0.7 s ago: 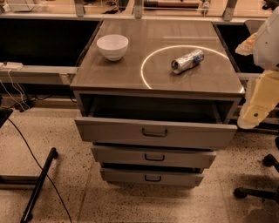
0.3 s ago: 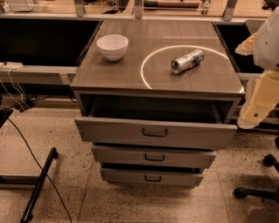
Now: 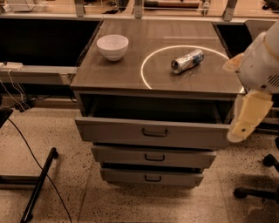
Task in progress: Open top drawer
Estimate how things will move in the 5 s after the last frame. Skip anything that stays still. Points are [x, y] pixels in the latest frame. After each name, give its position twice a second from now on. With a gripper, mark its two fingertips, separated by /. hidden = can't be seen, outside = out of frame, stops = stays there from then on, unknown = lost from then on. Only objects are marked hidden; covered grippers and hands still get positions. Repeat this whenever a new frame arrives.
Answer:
gray drawer with black handle: [155, 118] [155, 118] [155, 118] [155, 118] [155, 118] [155, 120] [155, 123] [155, 134] [156, 138] stops
robot gripper with yellow fingers: [224, 68]/[231, 139] [214, 71]/[228, 145] [204, 83]/[218, 150] [194, 99]/[204, 154] [184, 115]/[190, 158] [183, 123]/[188, 151] [183, 132]/[187, 148] [188, 138]/[195, 161] [186, 129]/[194, 158] [176, 130]/[184, 153] [162, 144]/[167, 155]

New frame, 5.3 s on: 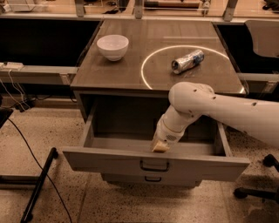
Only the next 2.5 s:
gray drawer with black handle: [156, 139] [155, 143] [155, 147] [155, 150] stops
robot gripper with yellow fingers: [152, 153]/[155, 156] [152, 158]/[156, 161] [157, 162]/[161, 165] [158, 167]/[162, 170] [164, 166]/[168, 169] [174, 155]/[178, 159]

